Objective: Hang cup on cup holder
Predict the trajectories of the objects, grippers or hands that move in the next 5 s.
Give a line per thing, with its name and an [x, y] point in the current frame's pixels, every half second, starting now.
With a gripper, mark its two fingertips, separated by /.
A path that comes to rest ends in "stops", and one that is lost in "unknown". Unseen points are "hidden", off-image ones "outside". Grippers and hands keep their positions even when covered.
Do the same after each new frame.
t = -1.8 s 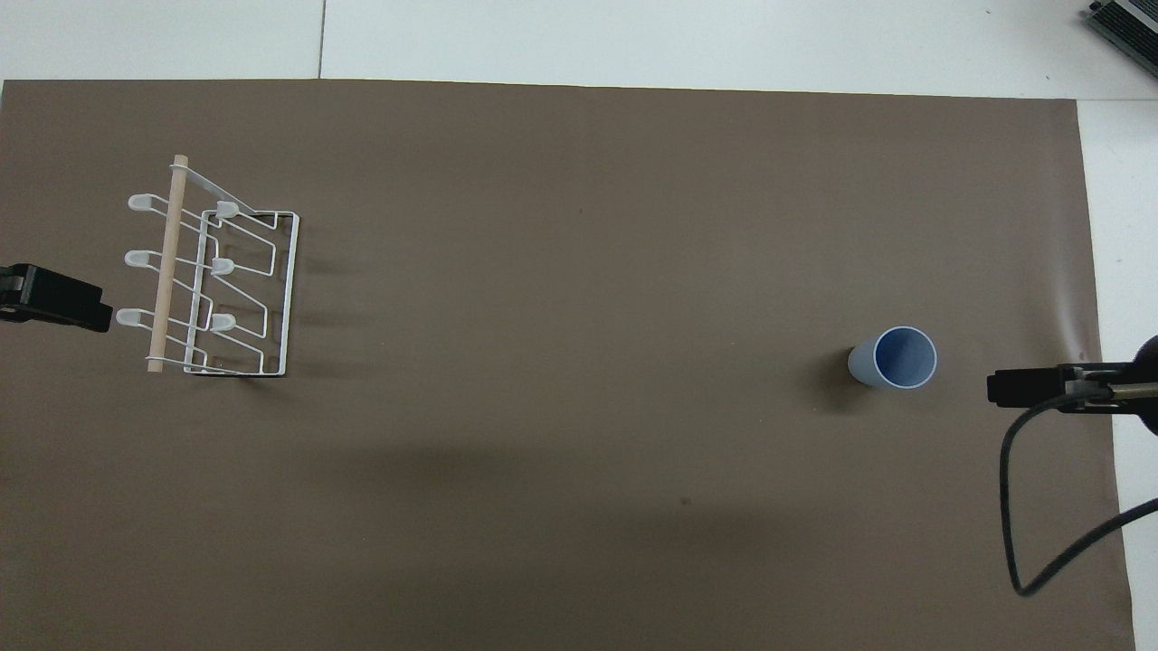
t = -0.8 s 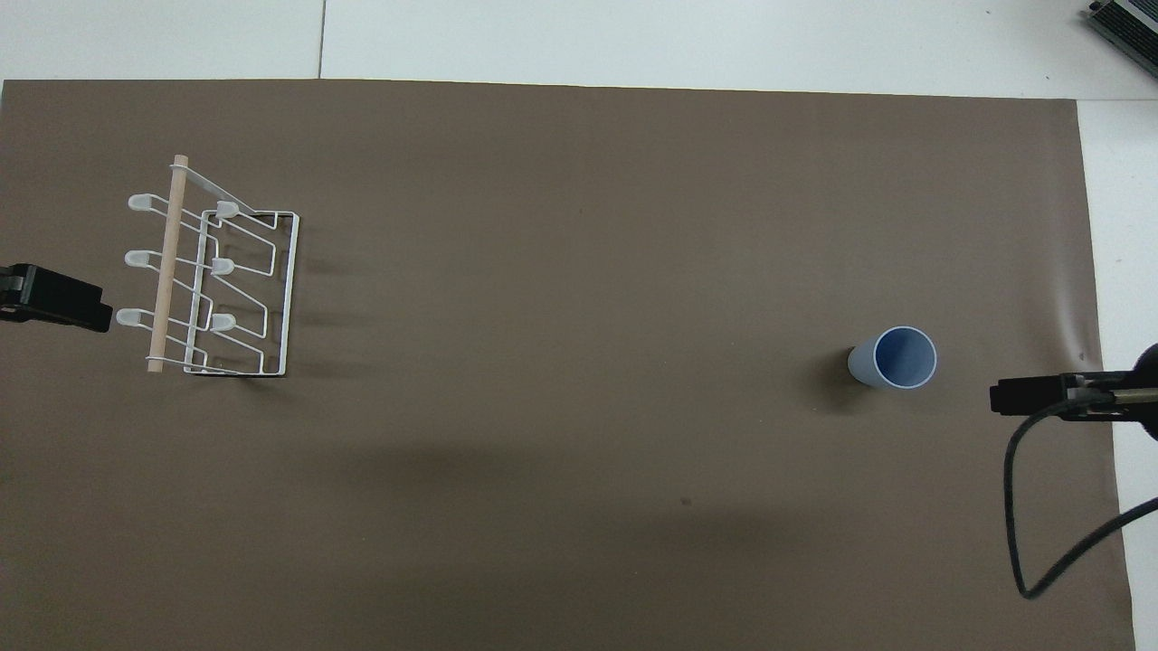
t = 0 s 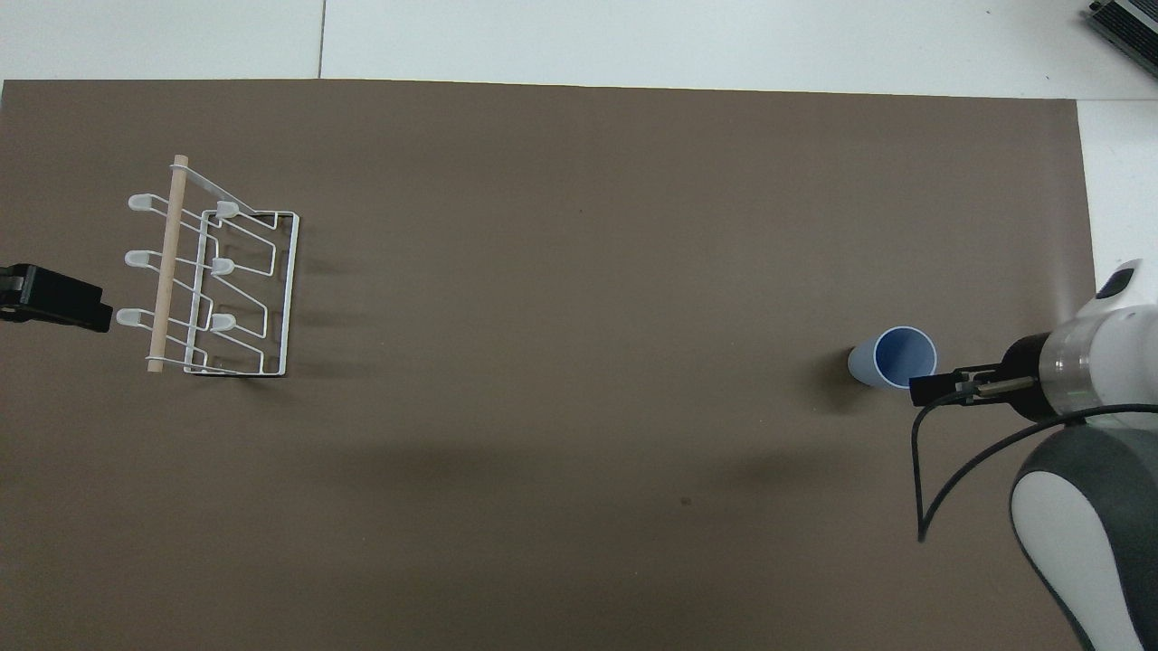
blue plastic cup: [894, 358] [894, 358] [894, 358] [894, 358] [894, 358] [894, 358] [901, 350] [927, 318] [910, 315] [745, 335] [652, 364]
robot's left gripper: [97, 317]/outside [97, 317]/outside [97, 317]/outside [97, 317]/outside [97, 317]/outside [97, 317]/outside [97, 317]/outside [97, 317]/outside [106, 341]/outside [130, 340]/[37, 308] [192, 360]/[138, 296]
robot's right gripper: [998, 380]/[916, 389] [933, 360]/[861, 370] [902, 358]/[836, 367] [899, 361]/[835, 370] [874, 365]/[852, 368] [866, 365]/[862, 366] [883, 338]/[879, 338] [919, 315]/[914, 316] [855, 328]/[851, 329] [696, 351]/[692, 352] [538, 378]/[533, 377]

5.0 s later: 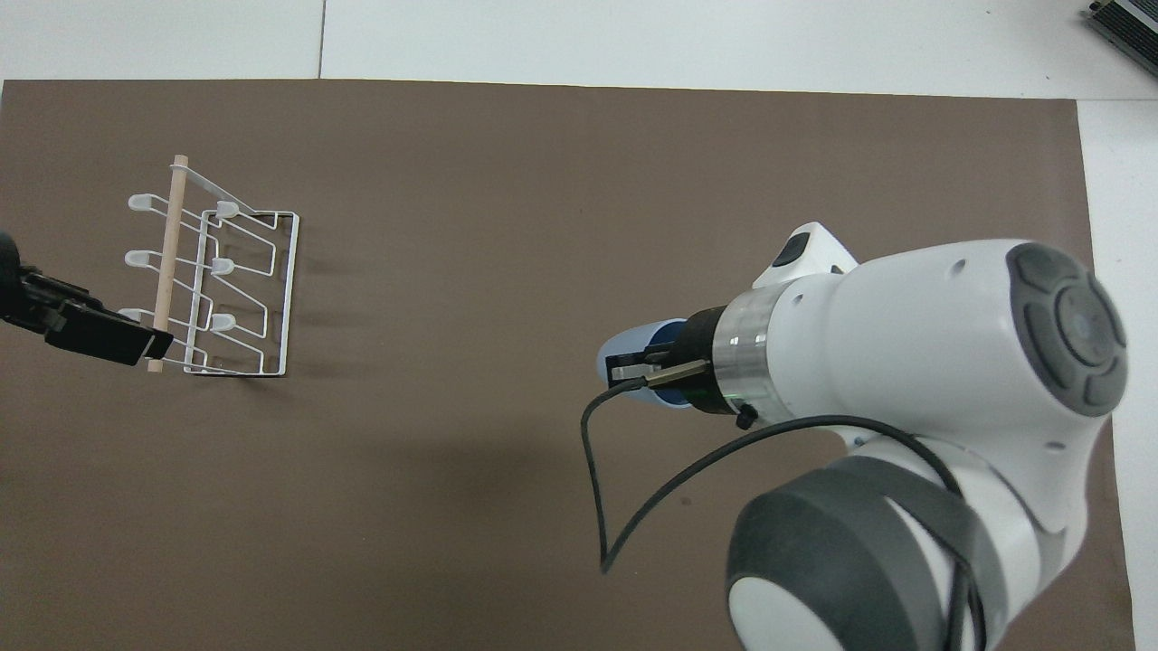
blue plastic cup: [653, 363] [475, 374] [439, 369] [416, 361] [405, 360] [398, 365] [398, 367] [396, 367] [383, 359] [322, 340] [274, 329]
robot's left gripper: [191, 360]/[137, 296] [219, 413]/[206, 321] [258, 402]/[254, 303] [362, 405]/[358, 302] [360, 394]/[354, 288] [364, 398]/[371, 290] [401, 411]/[414, 304] [403, 403]/[414, 313] [368, 389]/[376, 299] [328, 375]/[334, 289] [238, 365]/[235, 285]
robot's right gripper: [539, 378]/[534, 377] [436, 357]/[431, 355] [402, 350]/[398, 347] [390, 338]/[385, 335] [383, 343]/[379, 340] [378, 348]/[373, 345] [377, 349]/[372, 346] [374, 350]/[370, 347] [405, 364]/[347, 332] [429, 368]/[343, 329] [514, 304]/[418, 317]

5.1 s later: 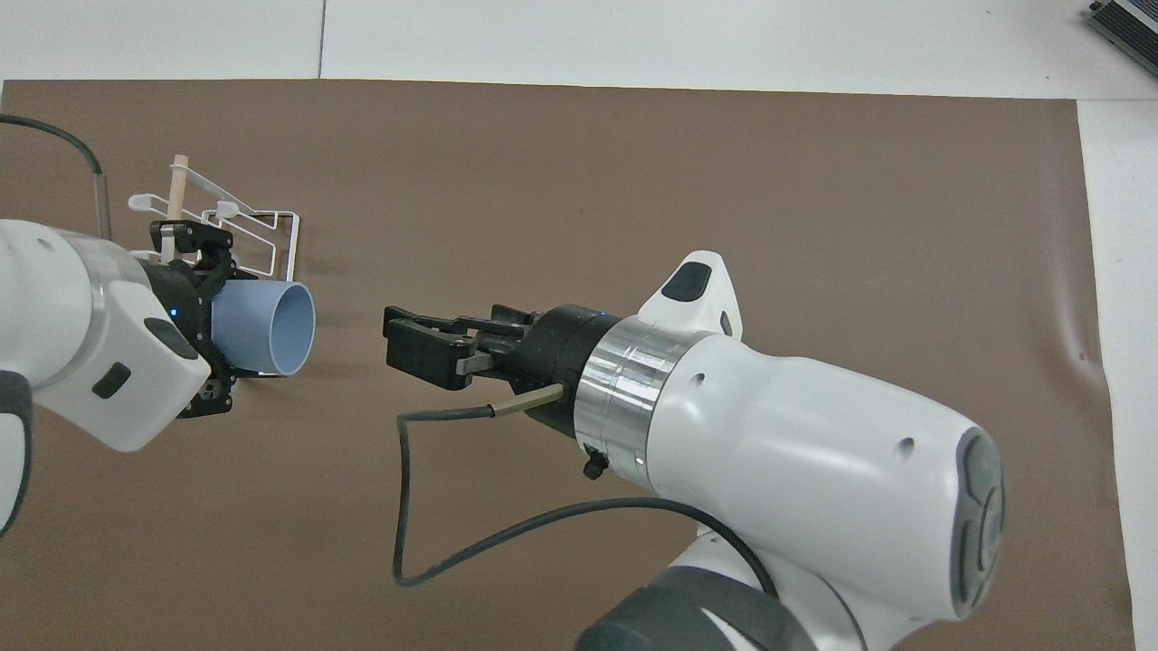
blue plastic cup: [262, 327] [170, 277] [138, 219] [139, 215] hidden hidden [137, 213] [134, 194] [109, 177] [141, 168] [157, 165]
robot's left gripper: [216, 365]/[212, 285] [130, 321]/[129, 241] [146, 263]/[160, 186] [147, 258]/[151, 182] [143, 272]/[146, 195] [144, 300]/[144, 224] [145, 272]/[143, 199] [145, 239]/[139, 167] [125, 220]/[113, 146] [152, 210]/[145, 139] [166, 205]/[162, 137]
robot's right gripper: [567, 296]/[476, 321] [745, 311]/[662, 347] [949, 321]/[844, 326] [1017, 352]/[914, 345] [1028, 379]/[930, 372] [1062, 376]/[964, 374] [1089, 364]/[986, 362] stops

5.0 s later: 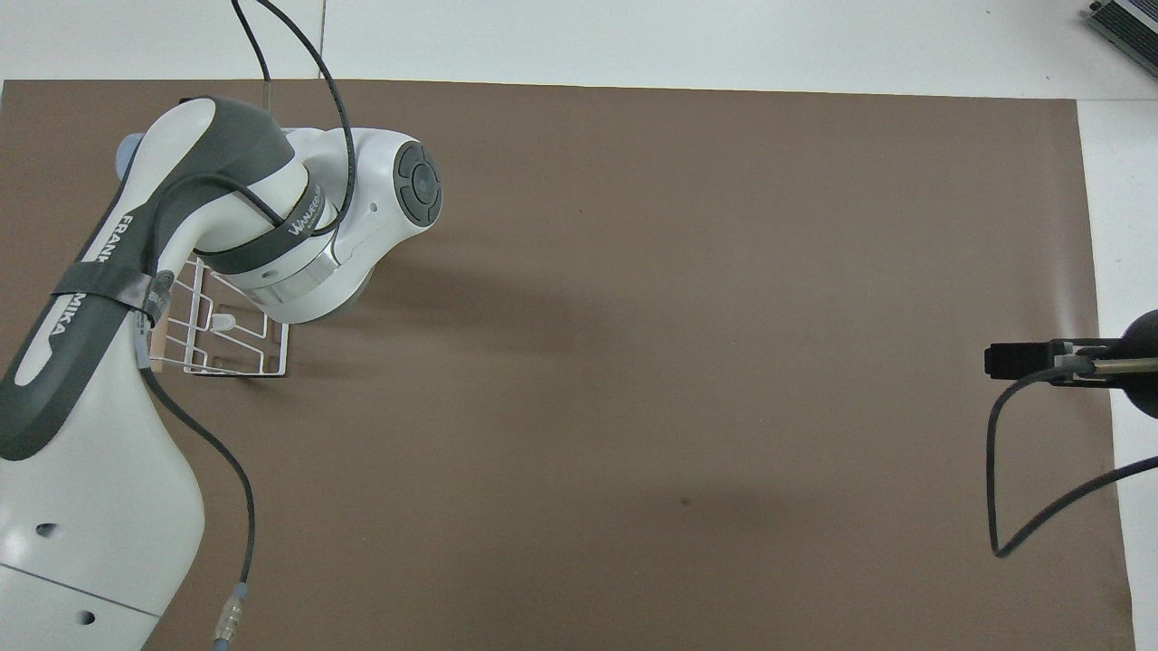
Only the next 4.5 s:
blue plastic cup: [157, 165] [154, 175] [157, 181] hidden hidden [261, 224] stops
robot's left gripper: [166, 205]/[162, 137] [161, 215]/[157, 148] [165, 219]/[160, 154] [171, 226]/[162, 146] [170, 233]/[142, 149] [161, 263]/[75, 196] [145, 301]/[48, 262] [149, 313]/[54, 296] [120, 307]/[21, 292] [89, 315]/outside

